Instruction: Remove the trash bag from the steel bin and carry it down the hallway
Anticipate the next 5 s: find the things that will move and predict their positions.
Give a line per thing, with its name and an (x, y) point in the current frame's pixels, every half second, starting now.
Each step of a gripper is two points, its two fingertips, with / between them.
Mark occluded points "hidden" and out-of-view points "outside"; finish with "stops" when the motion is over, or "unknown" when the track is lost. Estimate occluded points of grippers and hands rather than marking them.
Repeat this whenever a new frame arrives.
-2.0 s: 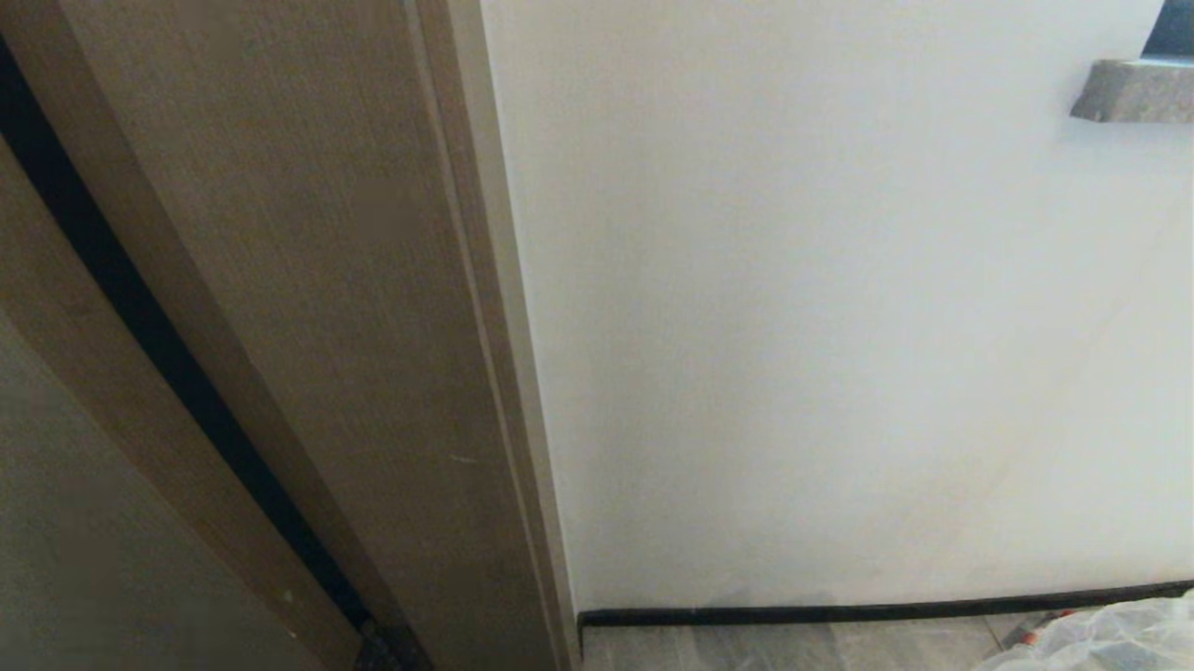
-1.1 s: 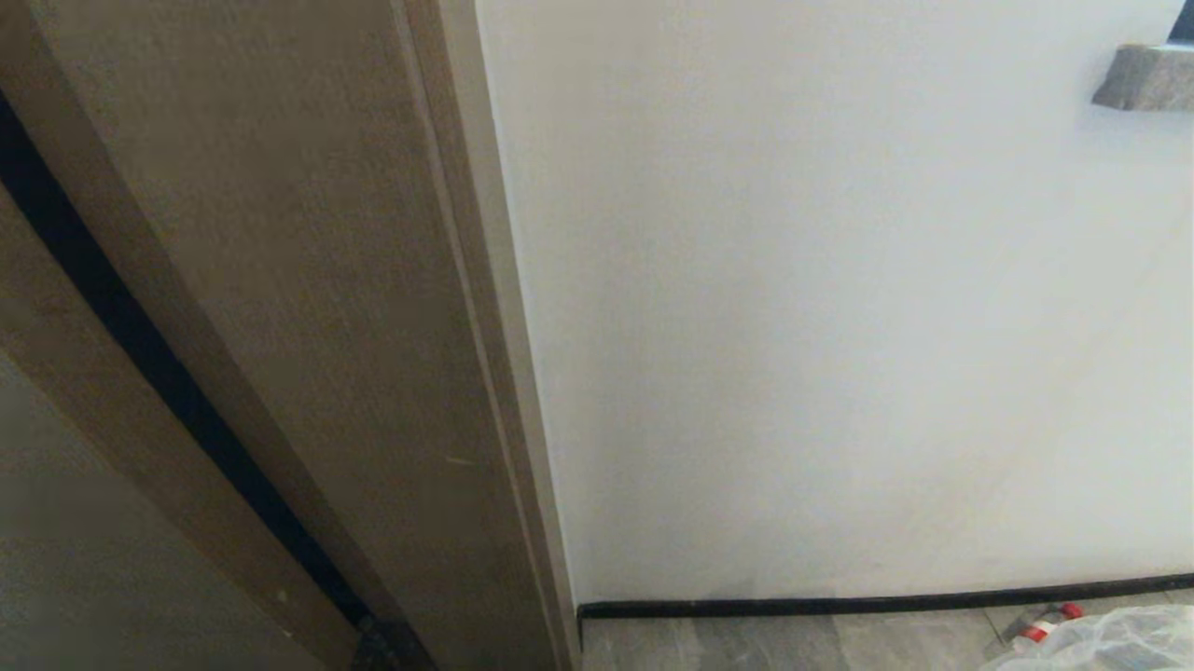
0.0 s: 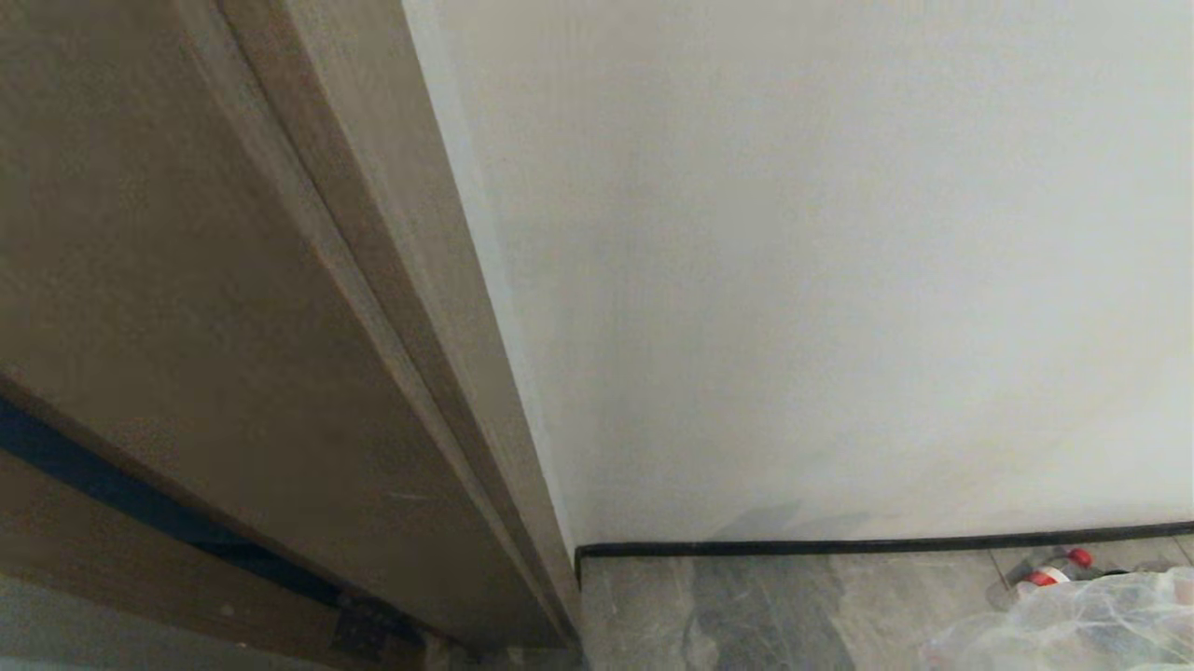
translucent plastic trash bag: (1075, 637) (1059, 629) (1058, 624) (1058, 619) (1052, 609) (1004, 582) (947, 573) (906, 581) (886, 581) (892, 577) (904, 565)
robot's right gripper: outside outside outside outside outside (1078, 530)/(1081, 530) (999, 539)/(1002, 539) (943, 527)/(945, 527) (924, 540)/(931, 539) (918, 536)/(975, 530) (944, 519)/(1030, 513)

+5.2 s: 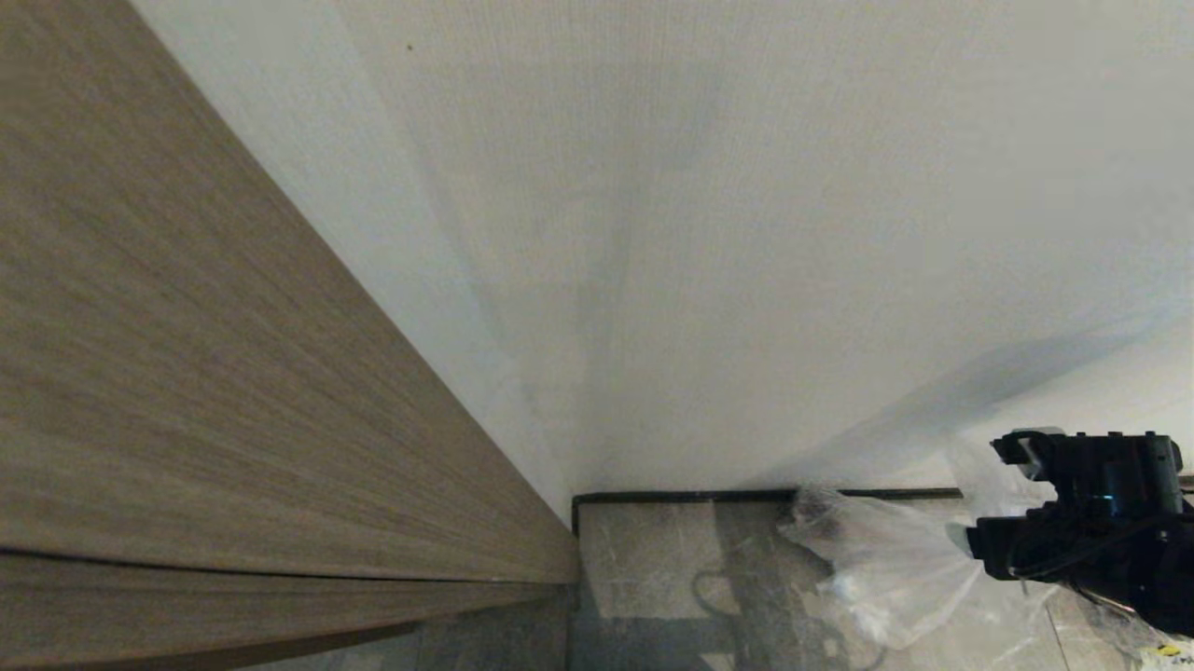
translucent plastic trash bag: (909, 557) (895, 556) (883, 555) (886, 557) (905, 576) (923, 595) stops
robot's right gripper: (950, 529)/(1043, 523) (940, 536)/(1037, 528) (926, 544)/(1022, 533) (930, 538)/(1028, 527) (948, 471)/(1055, 464) (1023, 440)/(1153, 441) (1137, 568)/outside outside outside stops

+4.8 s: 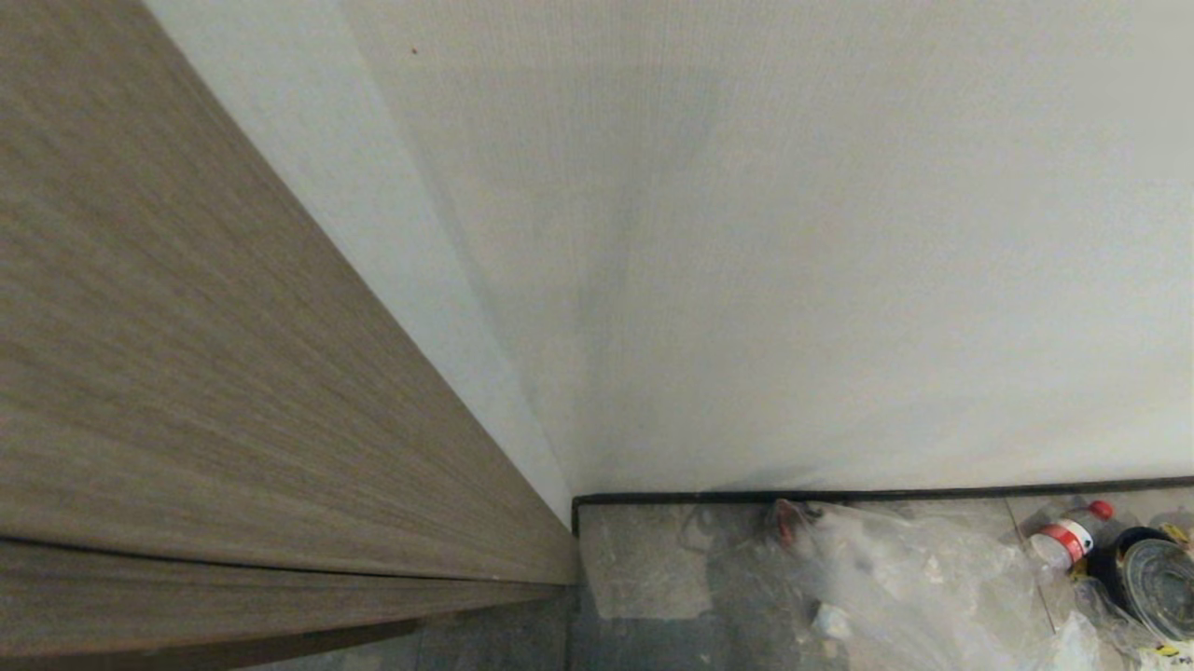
translucent plastic trash bag: (923, 595) (923, 595) (923, 595) (923, 595) (923, 595) (923, 595) (920, 601) (915, 611) (907, 626) (897, 640) (886, 653)

